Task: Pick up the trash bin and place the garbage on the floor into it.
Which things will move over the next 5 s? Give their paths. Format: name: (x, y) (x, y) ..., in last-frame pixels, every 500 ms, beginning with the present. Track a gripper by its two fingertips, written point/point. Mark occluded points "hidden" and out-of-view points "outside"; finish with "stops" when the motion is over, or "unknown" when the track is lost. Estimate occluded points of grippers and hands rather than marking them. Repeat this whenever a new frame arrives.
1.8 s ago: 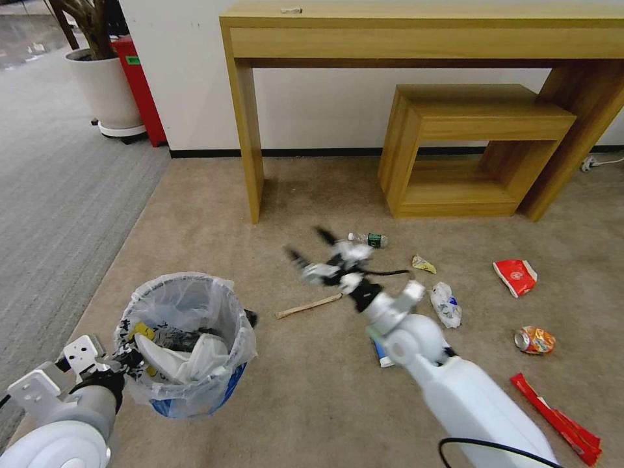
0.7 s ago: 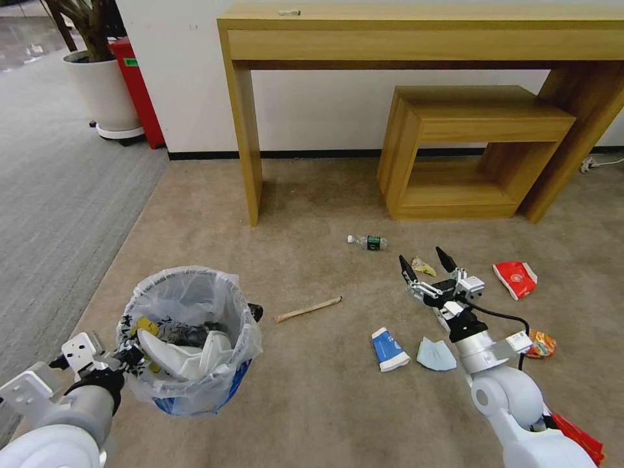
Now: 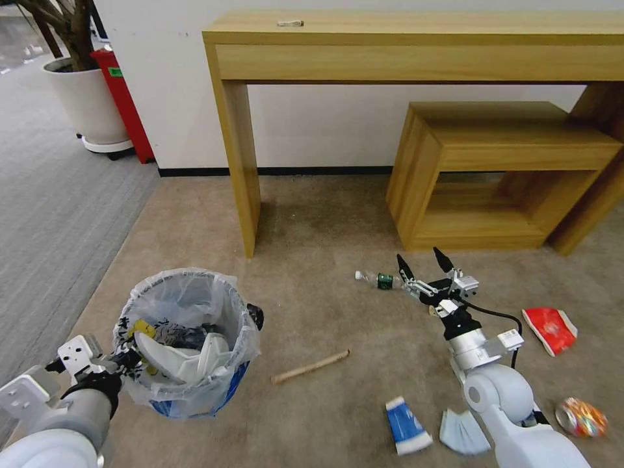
robot's right gripper: (435, 250)/(399, 258) (405, 268)/(371, 281) (346, 295)/(324, 319) (304, 316)/(299, 350) (334, 341)/(339, 375) (327, 349)/(334, 384) (324, 358)/(329, 383) (332, 362)/(336, 381) (338, 370)/(338, 371) (333, 362)/(335, 371) (335, 355)/(339, 377)

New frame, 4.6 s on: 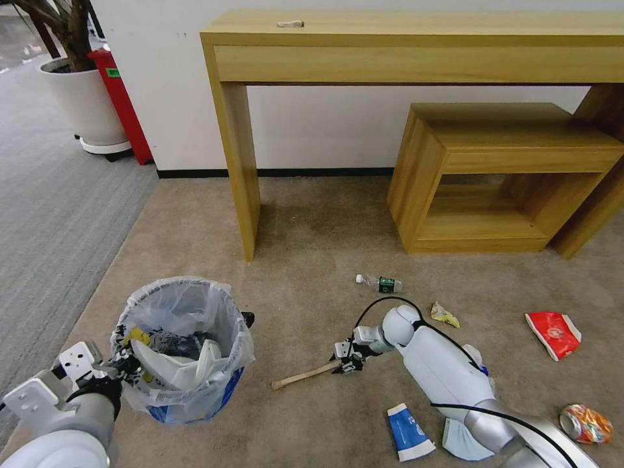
blue trash bin with plastic liner: (182, 351) (183, 351) (183, 350) (183, 348) (195, 350) (210, 351) (221, 350) (220, 347) (207, 339) (204, 334) (200, 334)
white takeout container: (176, 367) (177, 366) (177, 366) (177, 363) (190, 365) (205, 365) (216, 363) (216, 361) (203, 354) (199, 348) (194, 349)
long brown paper wrapper: (310, 372) (310, 372) (312, 369) (318, 349) (305, 293) (263, 259) (212, 249) (197, 290) (193, 331) (188, 327) (184, 327)
robot's left gripper: (131, 347)/(131, 347) (131, 347)/(132, 346) (132, 346)/(133, 346) (130, 344)/(130, 344) (144, 345)/(144, 345) (174, 343)/(174, 343) (177, 341)/(178, 341) (172, 338)/(173, 338) (154, 331)/(154, 330) stops
robot's right gripper: (333, 360)/(335, 373) (336, 358)/(339, 374) (338, 365)/(338, 365) (338, 335)/(338, 335) (343, 319)/(343, 320) (261, 261)/(261, 261) (213, 282)/(213, 282) (227, 281)/(223, 297) (291, 243)/(271, 272) (432, 280)/(391, 287) (458, 352)/(415, 357)

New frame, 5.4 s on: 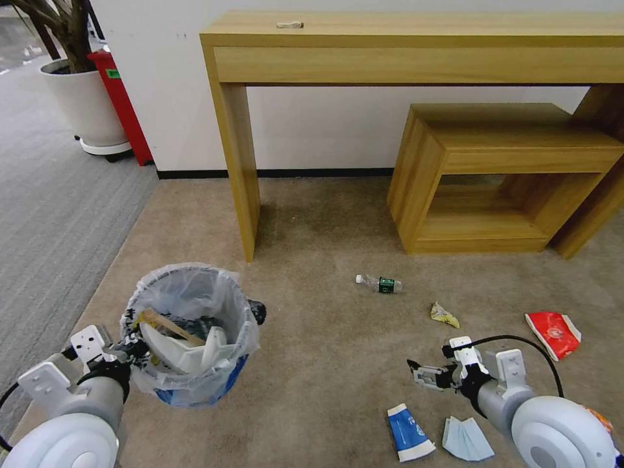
crushed blue paper cup: (410, 433) (410, 433) (390, 424) (369, 416) (356, 410) (355, 410) (355, 410) (355, 410) (354, 404) (353, 396) (352, 388)
light blue face mask: (467, 439) (467, 439) (444, 423) (421, 406) (406, 397) stops
robot's right gripper: (451, 352)/(409, 359) (451, 330)/(408, 337) (448, 332)/(405, 339) (444, 334)/(401, 341) (438, 338)/(396, 347) (414, 349)/(376, 363) (397, 361)/(364, 376) (374, 366)/(348, 388) (368, 386)/(345, 406) (362, 394)/(351, 404) (352, 379)/(352, 379)

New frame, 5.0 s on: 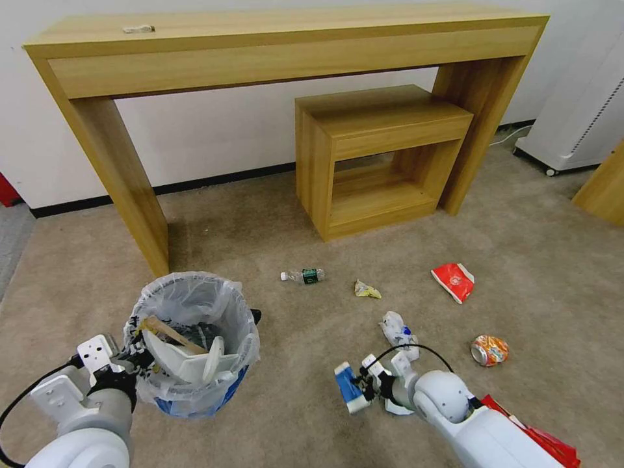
blue trash bin with plastic liner: (192, 345) (203, 344) (213, 344) (224, 345) (218, 342) (211, 340) (206, 338) (200, 336) (198, 338) stops
white takeout container: (187, 359) (198, 357) (209, 356) (219, 356) (213, 353) (206, 351) (201, 350) (195, 349) (193, 350) stops
long brown paper wrapper: (175, 335) (187, 334) (198, 333) (209, 331) (202, 330) (195, 328) (189, 326) (183, 324) (182, 325) stops
crushed blue paper cup: (352, 388) (330, 310) (278, 285) (217, 272) (220, 307) (220, 329) (217, 331) (215, 332) (213, 334) stops
robot's left gripper: (142, 337)/(142, 337) (154, 335)/(155, 335) (182, 336)/(182, 336) (176, 331)/(176, 331) (172, 332)/(172, 331) (150, 332)/(150, 332) (147, 328)/(148, 328) (150, 327)/(151, 327) (149, 331)/(149, 330) stops
robot's right gripper: (352, 379)/(352, 379) (333, 297)/(333, 297) (276, 265)/(276, 265) (224, 264)/(222, 267) (258, 261)/(246, 286) (319, 246)/(293, 275) (422, 287)/(383, 296) (438, 318)/(397, 324) (415, 365)/(378, 372) (426, 384)/(389, 388) (415, 390)/(387, 395)

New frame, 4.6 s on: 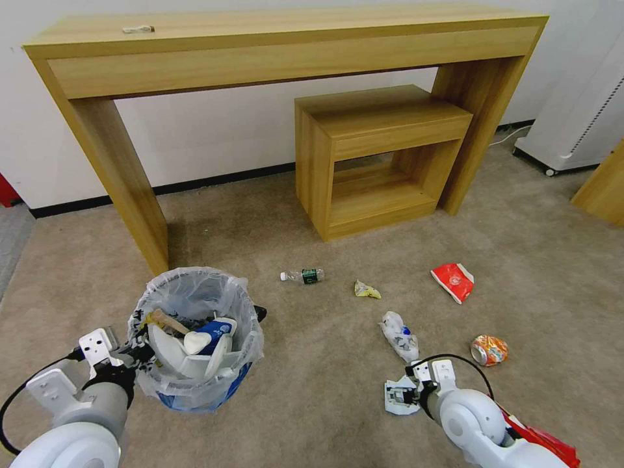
blue trash bin with plastic liner: (196, 339) (196, 340) (197, 341) (197, 341) (198, 342) (198, 343) (199, 344) (199, 344) (204, 345) (219, 348) (216, 344)
white takeout container: (191, 352) (191, 353) (192, 354) (192, 355) (193, 356) (193, 357) (194, 357) (194, 357) (199, 357) (215, 359) (212, 354)
long brown paper wrapper: (180, 328) (181, 328) (181, 329) (181, 330) (182, 331) (183, 331) (184, 331) (184, 331) (189, 332) (204, 336) (200, 329)
crushed blue paper cup: (211, 336) (211, 337) (211, 338) (212, 339) (212, 339) (213, 340) (213, 340) (214, 340) (218, 341) (232, 343) (230, 338)
light blue face mask: (405, 396) (405, 396) (405, 396) (405, 396) (405, 396) (402, 392) (386, 373) (371, 354) (346, 330) (282, 291) (219, 274)
robot's left gripper: (147, 330)/(147, 330) (146, 331)/(146, 330) (149, 332)/(149, 331) (149, 333)/(149, 333) (149, 334)/(150, 333) (149, 335)/(150, 334) (148, 335)/(149, 335) (149, 335)/(149, 335) (156, 335)/(156, 334) (173, 337)/(174, 337) (165, 330)/(166, 330)
robot's right gripper: (420, 385)/(384, 389) (416, 392)/(389, 396) (404, 393)/(396, 394) (401, 393)/(401, 393) (395, 386)/(387, 387) (407, 387)/(381, 392) (398, 387)/(389, 389) (393, 388)/(393, 388) (354, 305)/(354, 305) (301, 268)/(301, 269) (224, 254)/(224, 254)

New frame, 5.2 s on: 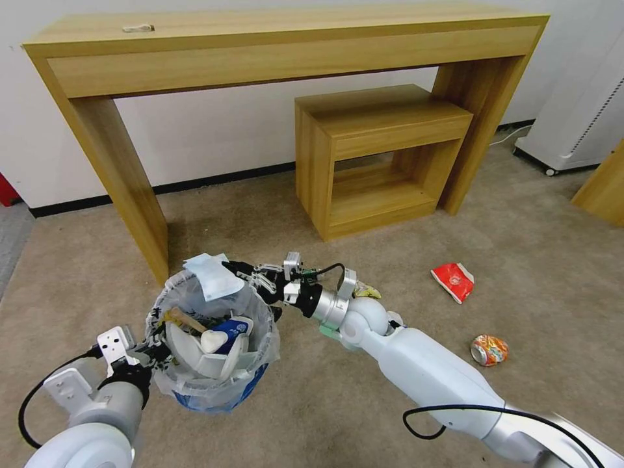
blue trash bin with plastic liner: (213, 340) (213, 339) (207, 337) (198, 335) (189, 324) (178, 322) (178, 325) (178, 324) (179, 324) (180, 325) (181, 329)
white takeout container: (208, 351) (208, 350) (202, 349) (193, 347) (183, 337) (171, 336) (171, 338) (171, 338) (172, 338) (173, 338) (175, 342)
long brown paper wrapper: (196, 326) (196, 325) (190, 324) (181, 323) (172, 312) (160, 311) (159, 313) (160, 312) (161, 312) (162, 312) (163, 316)
crushed blue paper cup: (227, 335) (226, 335) (221, 334) (211, 332) (202, 321) (190, 319) (189, 322) stops
light blue face mask: (214, 276) (218, 300) (218, 311) (213, 313) (205, 304) (194, 303) (193, 305) stops
robot's left gripper: (165, 328)/(165, 328) (165, 328)/(165, 328) (159, 327)/(159, 327) (147, 327)/(147, 326) (138, 313)/(139, 312) (127, 315)/(128, 314) (126, 315)/(127, 315) (128, 315)/(128, 315) stops
robot's right gripper: (226, 264)/(225, 265) (235, 271)/(225, 287) (271, 260)/(256, 296) (403, 210)/(368, 223) (523, 229)/(468, 237) (551, 241)/(492, 241) (545, 244)/(488, 242) (543, 243)/(487, 241) (540, 240)/(483, 240) (526, 242)/(470, 244) (417, 247)/(379, 264)

